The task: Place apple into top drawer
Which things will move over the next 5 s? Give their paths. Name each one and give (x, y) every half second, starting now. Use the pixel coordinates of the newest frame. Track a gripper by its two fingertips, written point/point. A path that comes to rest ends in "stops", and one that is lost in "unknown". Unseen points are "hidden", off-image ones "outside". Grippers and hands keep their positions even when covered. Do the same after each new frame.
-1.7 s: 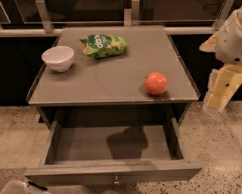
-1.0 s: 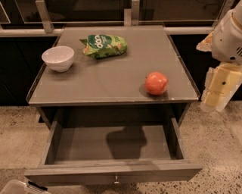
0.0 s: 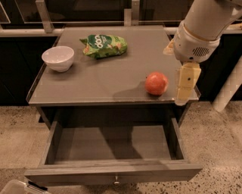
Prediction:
red apple: (156, 83) (156, 83) (156, 83) (156, 83) (156, 83) (156, 83) (156, 83) (156, 83) (155, 83) (154, 82) (154, 92)
robot gripper: (164, 52)/(180, 103) (165, 52)/(180, 103) (157, 60)/(173, 106) (146, 68)/(163, 108) (136, 69)/(156, 106) (140, 68)/(158, 103) (145, 68)/(160, 100) (147, 68)/(160, 98) (147, 70)/(158, 95) (146, 72)/(155, 93) (147, 82)/(155, 104)

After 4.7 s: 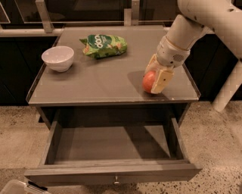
red apple: (154, 82) (154, 97) (155, 113) (155, 125) (154, 131) (140, 152) (135, 159) (135, 156) (132, 145) (131, 151) (131, 151)
robot gripper: (146, 73)/(155, 92) (147, 86)/(155, 110) (148, 100)/(156, 128) (148, 111)/(155, 142) (147, 117)/(152, 149) (136, 139)/(137, 170) (132, 146)/(132, 177) (132, 143)/(131, 172) (129, 133)/(127, 158) (129, 140)/(127, 164) (129, 140)/(127, 164)

